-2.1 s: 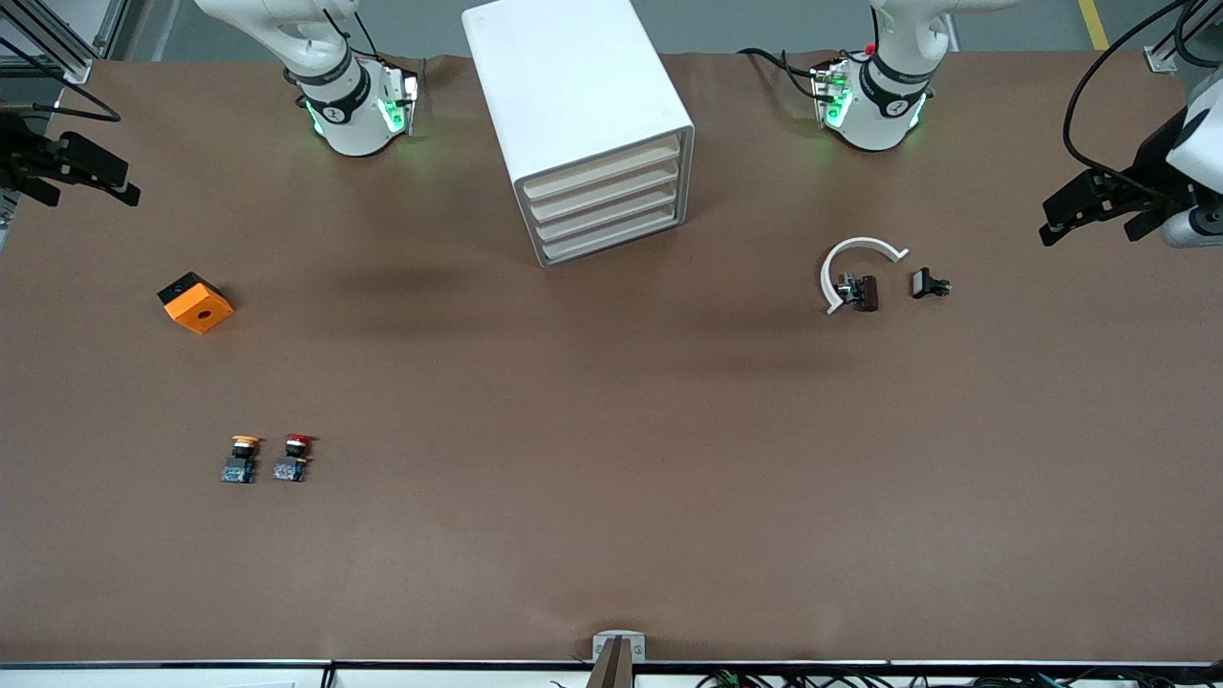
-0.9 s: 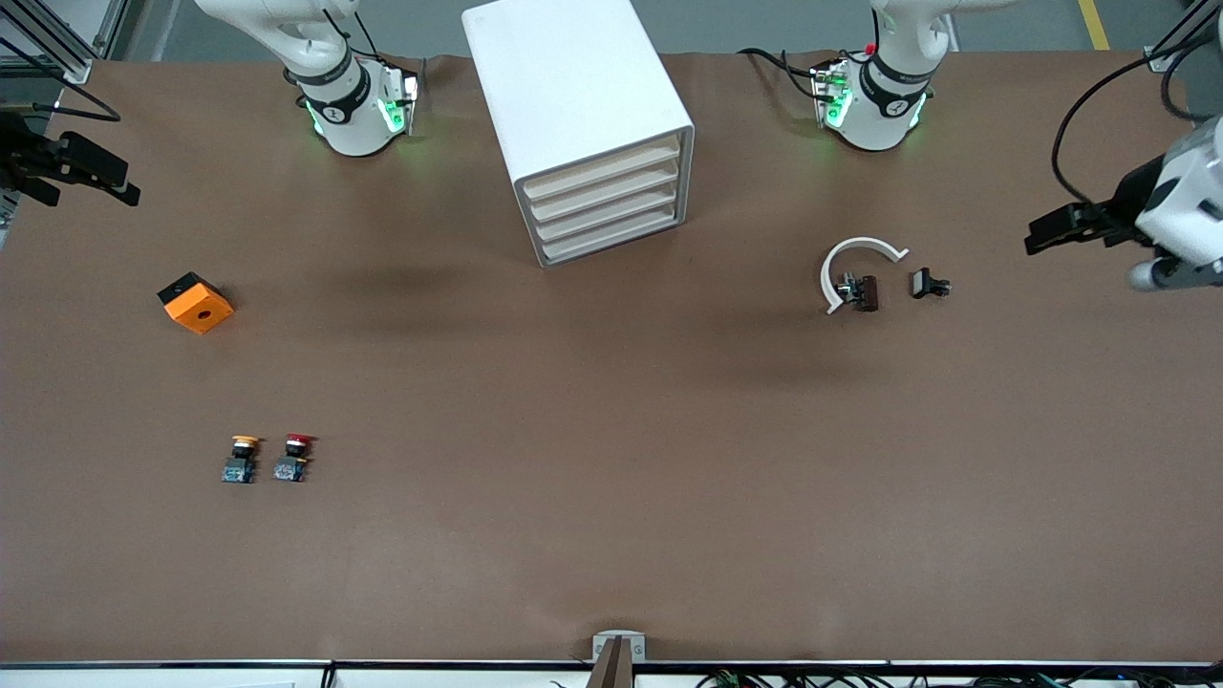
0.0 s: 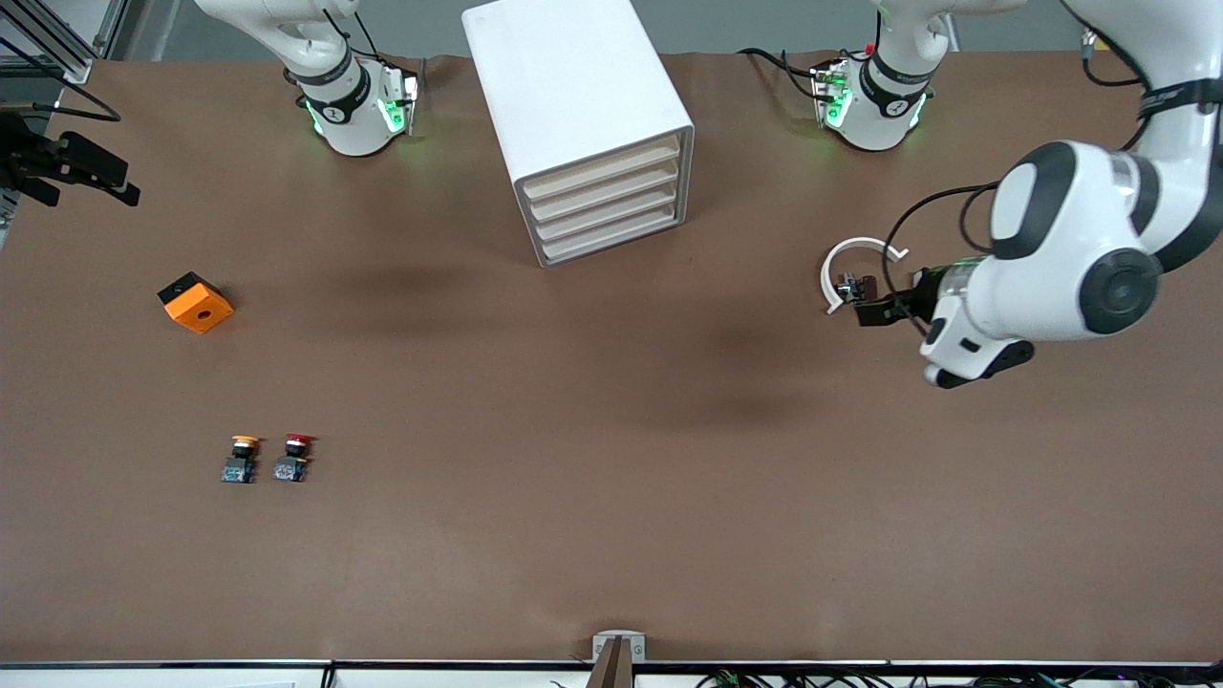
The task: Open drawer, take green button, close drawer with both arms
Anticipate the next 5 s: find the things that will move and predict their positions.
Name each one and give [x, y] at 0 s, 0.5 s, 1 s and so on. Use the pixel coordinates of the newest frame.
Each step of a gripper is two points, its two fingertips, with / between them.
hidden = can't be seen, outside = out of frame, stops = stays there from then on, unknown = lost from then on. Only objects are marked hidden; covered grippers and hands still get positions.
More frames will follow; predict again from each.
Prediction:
robot's left gripper: [859, 310]/[915, 290] [771, 316]/[819, 285] [714, 331]/[747, 289] [682, 299]/[704, 256] [666, 268]/[680, 229] [661, 254]/[665, 226] [644, 236]/[647, 216] [638, 219]/[641, 200] [638, 193]/[639, 187] [642, 196]/[642, 193] [652, 216]/[653, 213]
robot's right gripper: [60, 199]/[134, 198] [60, 199]/[134, 198] [61, 199]/[136, 198] [61, 199]/[136, 198] [55, 202]/[131, 201] [52, 202]/[129, 202] [52, 202]/[128, 202] [55, 203]/[131, 202] [55, 203]/[131, 202] [39, 201]/[117, 200] [48, 236]/[124, 236]

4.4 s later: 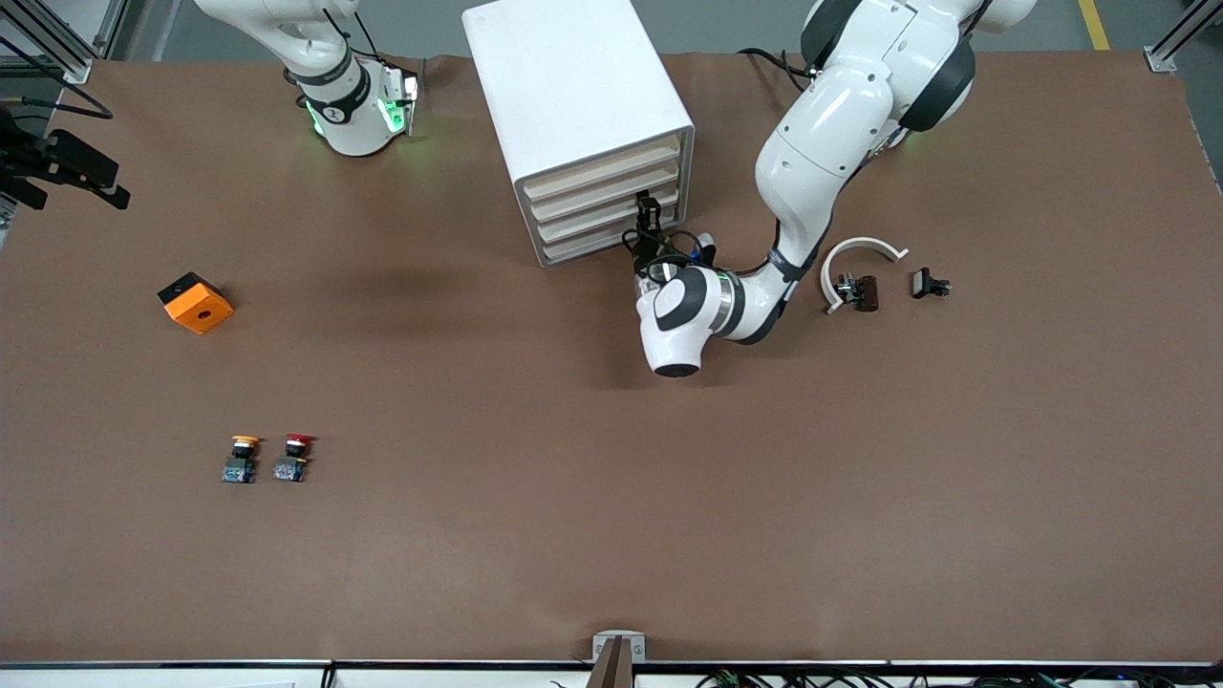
white drawer: [589, 174] [597, 191] [605, 208] [613, 229] [618, 240] stops
robot's left gripper: [641, 193]/[641, 190] [647, 206]/[648, 203] [661, 235]/[662, 232] [674, 256]/[674, 253] [684, 270]/[684, 265] [685, 284]/[690, 261] [683, 300]/[707, 259] [703, 333]/[740, 289] [720, 388]/[762, 352] [737, 445]/[780, 412] [741, 461]/[786, 433]
robot's right gripper: [46, 202]/[123, 202] [41, 216]/[118, 216] [51, 273]/[129, 272] [45, 290]/[124, 285] [41, 308]/[116, 309] [165, 286]/[227, 308] [338, 249]/[394, 283] [433, 216]/[485, 251] [534, 207]/[581, 238] [571, 230]/[613, 261] [575, 258]/[614, 288]

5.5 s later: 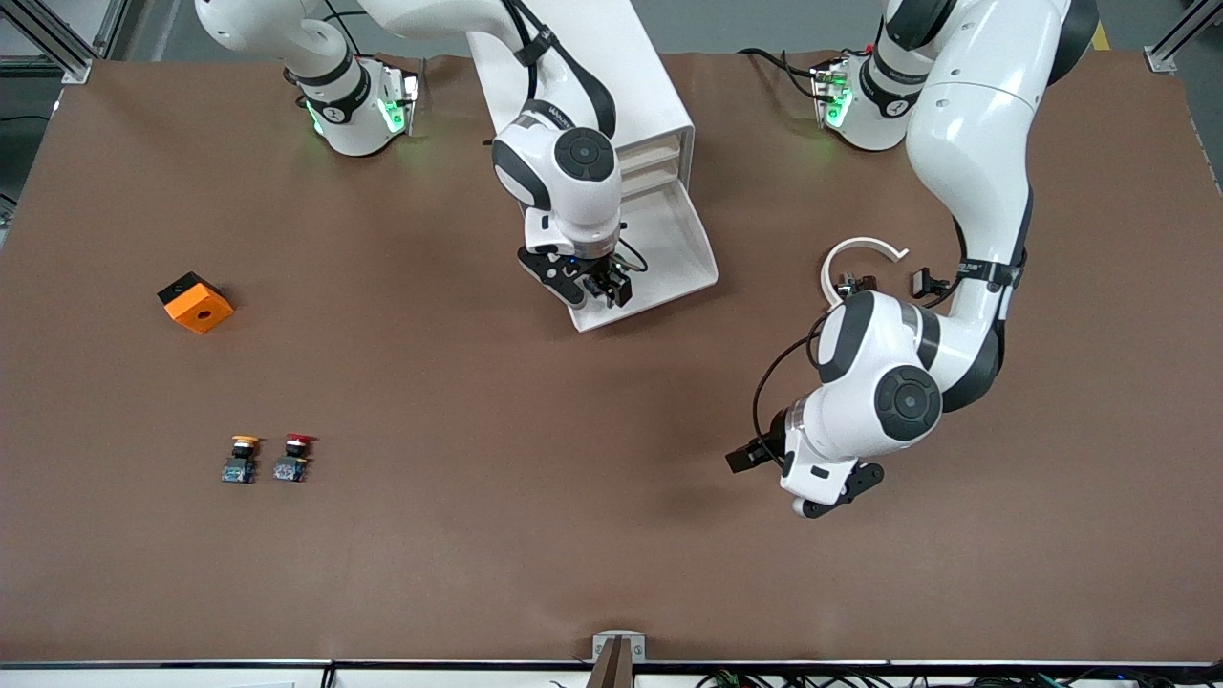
white drawer: [621, 247] [621, 247] [621, 247] [621, 247] [621, 247] [621, 247] [621, 247] [620, 244] [618, 242] [613, 231] [604, 208]
green push button: [606, 275] [606, 275] [606, 275] [610, 277] [567, 309] [487, 367] [388, 434] [368, 440] [348, 446] [336, 450] [336, 453]
robot's left gripper: [735, 459]/[783, 435] [728, 458]/[777, 436] [725, 458]/[773, 437] [724, 460]/[772, 439] [719, 457]/[768, 436] [692, 425]/[742, 409] [675, 373]/[726, 363] [661, 340]/[711, 334] [649, 326]/[699, 322] [629, 306]/[679, 304] [608, 284]/[657, 283]
robot's right gripper: [573, 270]/[611, 301] [577, 268]/[615, 298] [585, 275]/[610, 294] [593, 280]/[610, 293] [570, 298]/[590, 312] [465, 376]/[488, 386] [370, 445]/[394, 450] [336, 464]/[359, 465] [321, 463]/[343, 464] stops

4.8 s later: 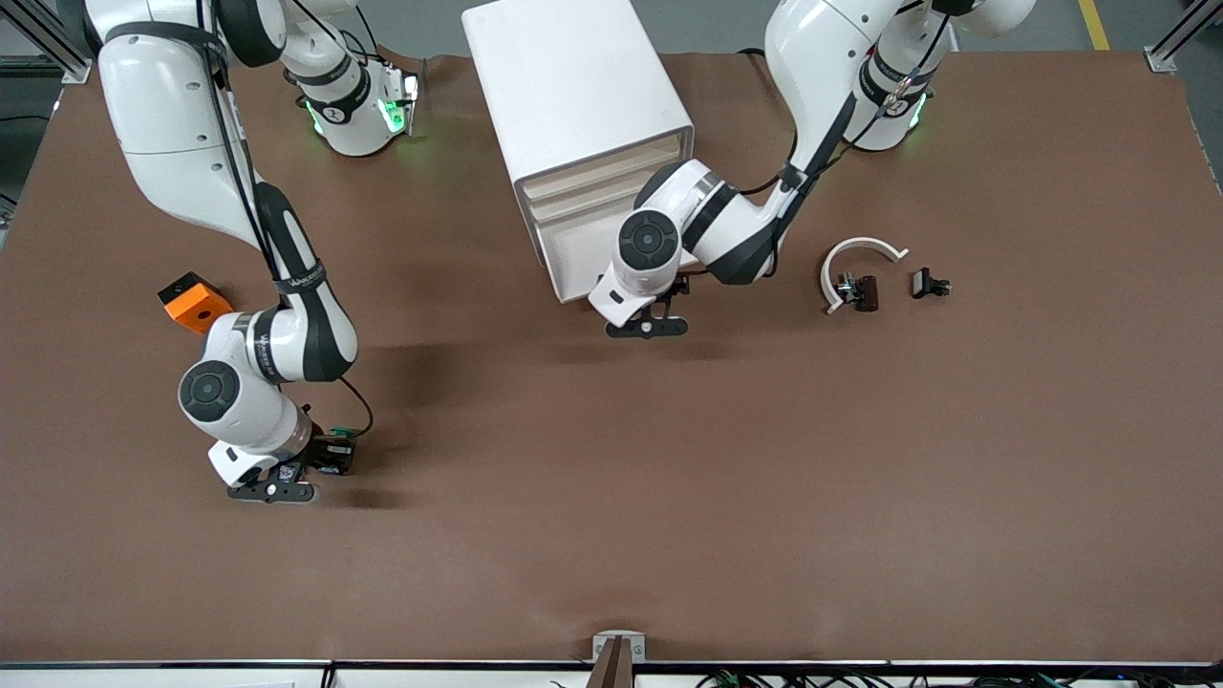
white drawer: [608, 218] [598, 195] [590, 180] stops
robot's left gripper: [615, 293]/[665, 291] [599, 274]/[647, 273] [586, 259]/[635, 259] [574, 244]/[622, 244] [564, 234]/[612, 232] [561, 235]/[609, 232] [586, 268]/[635, 263] [576, 241]/[624, 239] [572, 240]/[619, 236] [607, 307]/[655, 295] [696, 369]/[746, 352]
robot's right gripper: [320, 465]/[342, 466] [320, 467]/[343, 468] [321, 469]/[346, 471] [299, 478]/[350, 481] [270, 476]/[324, 478] [228, 445]/[284, 448] [115, 384]/[179, 389] [47, 318]/[116, 321] [71, 301]/[138, 304] [86, 284]/[152, 287] [75, 282]/[144, 285]

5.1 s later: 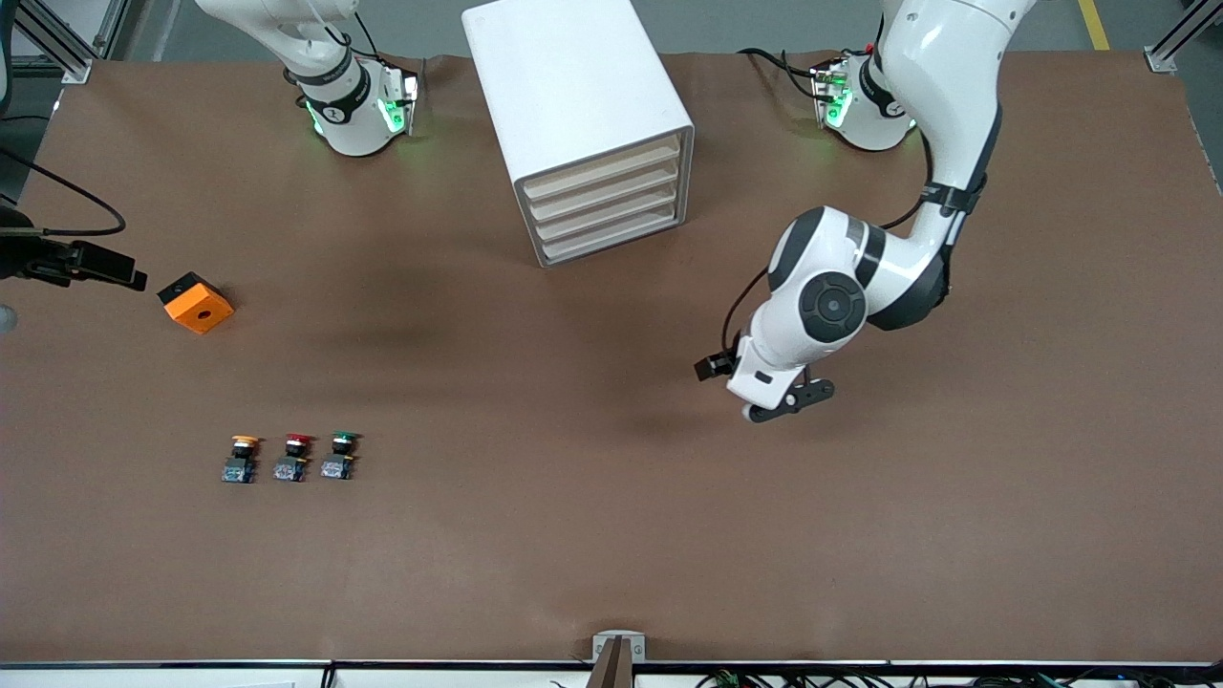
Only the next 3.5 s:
robot's left gripper: [706, 371]/[756, 354] [744, 368]/[794, 348] [784, 336]/[838, 315] [858, 289]/[921, 275] [924, 246]/[990, 238] [948, 224]/[1012, 217] [1002, 239]/[1071, 230] [1024, 256]/[1095, 247]
robot's right gripper: [72, 279]/[141, 283] [35, 267]/[106, 273] [27, 243]/[102, 246] outside/[76, 232] [16, 215]/[90, 216] [22, 212]/[96, 212] [9, 211]/[88, 212] [19, 212]/[99, 212]

